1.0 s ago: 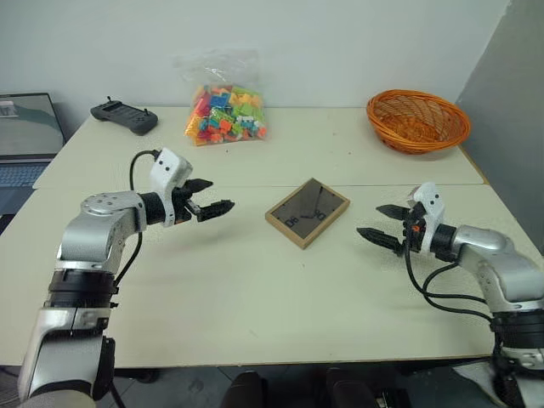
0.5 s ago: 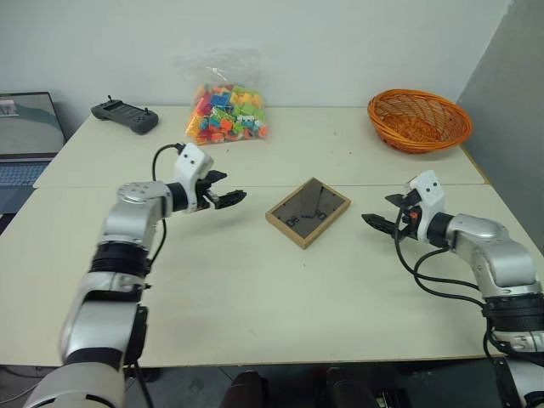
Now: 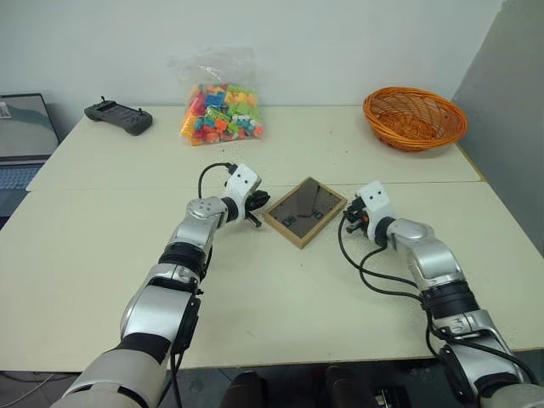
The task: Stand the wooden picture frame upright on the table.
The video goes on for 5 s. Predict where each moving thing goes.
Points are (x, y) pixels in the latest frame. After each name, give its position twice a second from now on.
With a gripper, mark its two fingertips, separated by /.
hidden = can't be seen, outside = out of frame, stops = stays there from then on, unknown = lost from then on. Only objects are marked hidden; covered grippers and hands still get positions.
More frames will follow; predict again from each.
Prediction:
wooden picture frame: (307, 212) (294, 225) (281, 261) (277, 269) (277, 262) (271, 260) (271, 260) (268, 257) (267, 246) (278, 200) (284, 184)
left gripper: (267, 194)/(270, 197) (269, 233)/(270, 235) (254, 272)/(256, 276) (226, 277)/(229, 280) (239, 250)/(241, 253) (221, 259)/(225, 263) (239, 276)/(244, 274) (262, 280)/(268, 276) (264, 274)/(269, 268) (279, 236)/(284, 229) (286, 223)/(291, 216)
right gripper: (347, 208)/(343, 213) (323, 217)/(321, 221) (313, 247)/(311, 250) (321, 250)/(318, 252) (312, 260)/(310, 264) (317, 255)/(314, 258) (311, 262)/(309, 265) (299, 267)/(296, 270) (317, 252)/(314, 255) (317, 180)/(311, 190) (301, 174)/(290, 191)

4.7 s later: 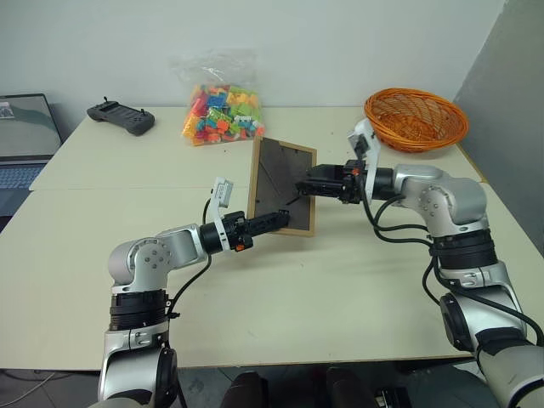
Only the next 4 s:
wooden picture frame: (282, 186) (285, 183) (280, 178) (279, 181) (292, 195) (297, 198) (302, 172) (293, 164) (280, 204)
left gripper: (285, 224)/(290, 217) (287, 223)/(292, 216) (283, 217)/(287, 209) (282, 214)/(287, 205) (293, 227)/(299, 217) (284, 228)/(290, 217) (252, 210)/(269, 205) (230, 198)/(262, 214) (231, 208)/(262, 227)
right gripper: (305, 173)/(296, 185) (298, 175)/(286, 194) (321, 169)/(308, 198) (341, 155)/(334, 192) (306, 159)/(310, 188) (310, 172)/(312, 186) (312, 172)/(310, 183) (300, 191)/(291, 198) (293, 220)/(286, 229)

